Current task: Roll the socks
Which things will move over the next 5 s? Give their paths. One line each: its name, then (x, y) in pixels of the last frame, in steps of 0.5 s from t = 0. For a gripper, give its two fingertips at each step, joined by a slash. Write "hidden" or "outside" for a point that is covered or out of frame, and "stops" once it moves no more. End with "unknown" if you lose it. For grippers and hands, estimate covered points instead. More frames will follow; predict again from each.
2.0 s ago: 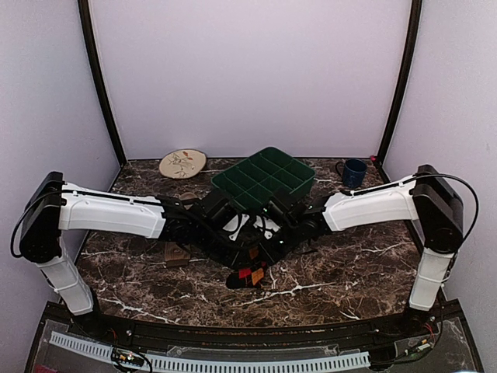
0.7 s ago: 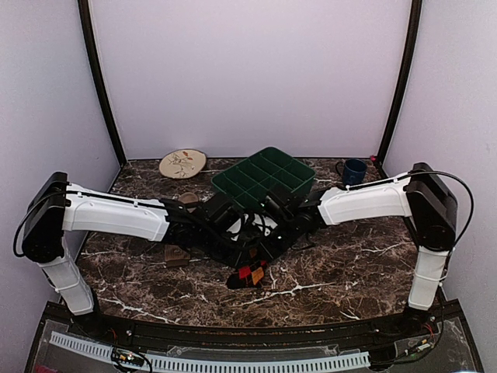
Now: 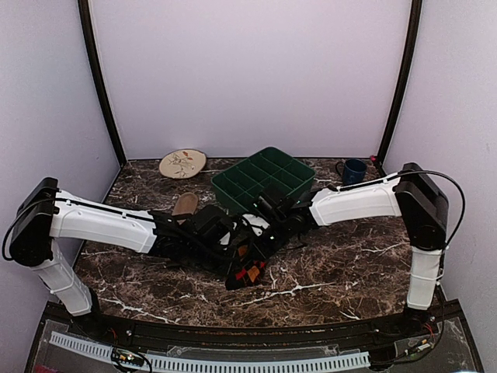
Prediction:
robot's left gripper: (235, 267)/(241, 269) (235, 273)/(241, 275) (231, 277)/(238, 279) (234, 277)/(241, 279) (235, 280)/(242, 282) (235, 284)/(241, 285) (232, 285)/(239, 287) (232, 285)/(239, 287) (232, 285)/(239, 287) (232, 285)/(239, 287) (228, 274)/(237, 277)
robot's right gripper: (250, 256)/(252, 255) (248, 255)/(252, 252) (252, 260)/(256, 258) (250, 261)/(257, 257) (250, 259)/(259, 254) (252, 251)/(262, 245) (251, 245)/(261, 241) (251, 230)/(262, 226) (245, 253)/(251, 252) (241, 263)/(246, 262) (242, 262)/(246, 262)

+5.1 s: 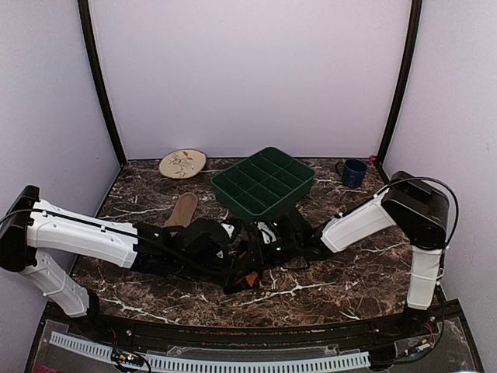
black argyle sock: (245, 266) (245, 266) (245, 266) (245, 266) (245, 265) (246, 265) (247, 264) (249, 264) (252, 265) (255, 265) (256, 266)
robot's left gripper: (233, 267)/(246, 272) (243, 279)/(254, 283) (245, 280)/(257, 282) (254, 275)/(264, 277) (252, 282)/(262, 284) (251, 284)/(260, 285) (251, 284)/(259, 285) (250, 282)/(259, 286) (241, 280)/(251, 283) (240, 279)/(250, 283) (232, 264)/(242, 268)
robot's right gripper: (242, 262)/(246, 262) (242, 262)/(246, 262) (242, 263)/(246, 263) (240, 263)/(245, 264) (239, 263)/(244, 263) (239, 255)/(243, 256) (241, 251)/(245, 252) (248, 249)/(252, 250) (257, 244)/(261, 246) (257, 243)/(266, 245) (250, 246)/(263, 246)

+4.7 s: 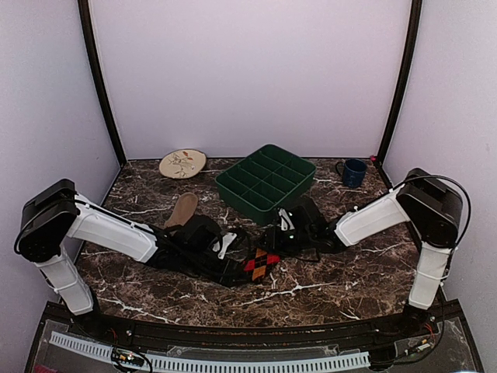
robot's left gripper: (239, 277)/(249, 280) (225, 264)/(235, 268) (199, 261)/(216, 267) (193, 264)/(210, 269) (192, 263)/(209, 268) (192, 265)/(209, 270) (192, 265)/(210, 269) (194, 264)/(212, 269) (205, 267)/(221, 275) (215, 262)/(229, 271) (226, 269)/(240, 282)
robot's right gripper: (255, 244)/(266, 246) (246, 247)/(259, 246) (247, 271)/(261, 261) (242, 283)/(254, 270) (248, 287)/(257, 276) (251, 284)/(258, 276) (253, 281)/(254, 280) (252, 283)/(252, 283) (252, 289)/(253, 288) (258, 286)/(259, 286) (257, 282)/(257, 282)

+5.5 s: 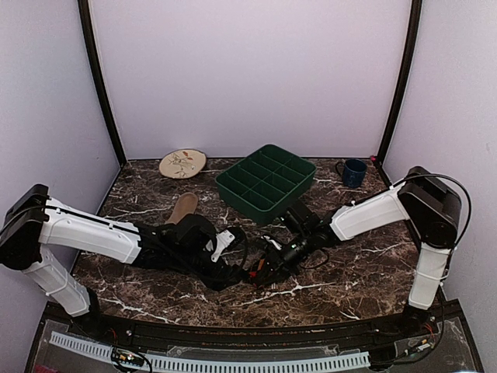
black argyle sock: (262, 269) (265, 269) (266, 269) (267, 269) (268, 268) (270, 266) (272, 265) (275, 264) (278, 264) stops
robot's left gripper: (227, 268)/(240, 281) (236, 263)/(249, 276) (237, 265)/(250, 277) (243, 265)/(255, 277) (243, 269)/(255, 280) (248, 267)/(260, 279) (250, 267)/(262, 278) (253, 266)/(265, 277) (259, 265)/(271, 275) (261, 266)/(273, 275) (263, 266)/(274, 274)
robot's right gripper: (257, 282)/(257, 283) (258, 285)/(258, 285) (259, 283)/(260, 284) (260, 283)/(261, 284) (265, 285)/(266, 286) (265, 282)/(272, 283) (266, 279)/(276, 280) (273, 277)/(283, 278) (285, 270)/(296, 270) (295, 271)/(306, 265) (290, 280)/(299, 269)

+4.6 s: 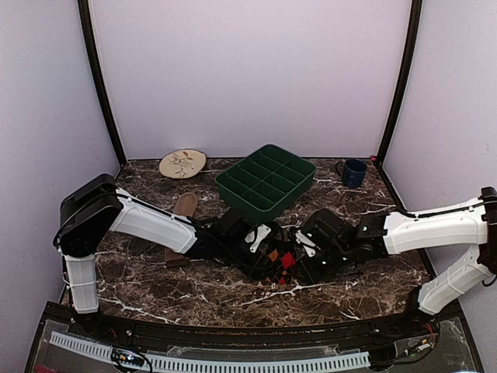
robot's left gripper: (262, 266)/(273, 275) (263, 266)/(274, 274) (267, 265)/(278, 273) (271, 265)/(281, 272) (271, 264)/(282, 271) (270, 261)/(281, 268) (270, 258)/(281, 264) (270, 255)/(281, 260) (270, 254)/(281, 259) (269, 251)/(281, 256) (264, 249)/(277, 254)
robot's right gripper: (295, 275)/(306, 268) (289, 281)/(298, 270) (283, 284)/(290, 272) (283, 289)/(288, 279) (284, 288)/(288, 278) (284, 284)/(287, 276) (281, 279)/(282, 276) (282, 277)/(282, 276) (279, 280)/(285, 268) (282, 273)/(282, 272) (277, 277)/(278, 276)

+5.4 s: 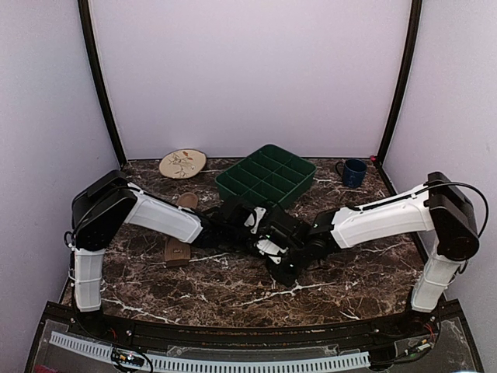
black argyle sock: hidden (291, 260) (292, 259) (292, 257) (290, 253) (290, 253) (284, 253) (272, 258) (260, 271) (258, 273) (256, 273)
robot's left gripper: (262, 249)/(275, 254) (257, 252)/(271, 257) (248, 257)/(262, 263) (245, 261)/(259, 266) (245, 261)/(259, 266) (247, 261)/(261, 266) (246, 261)/(260, 266) (235, 264)/(250, 270) (228, 268)/(242, 276) (233, 268)/(247, 276) (238, 268)/(250, 275)
robot's right gripper: (276, 277)/(278, 274) (297, 272)/(303, 266) (297, 273)/(304, 267) (294, 273)/(304, 263) (292, 260)/(301, 249) (295, 263)/(302, 251) (289, 261)/(291, 257) (273, 268)/(275, 266) (259, 278)/(261, 276) (254, 281)/(256, 278) (253, 282)/(255, 280)

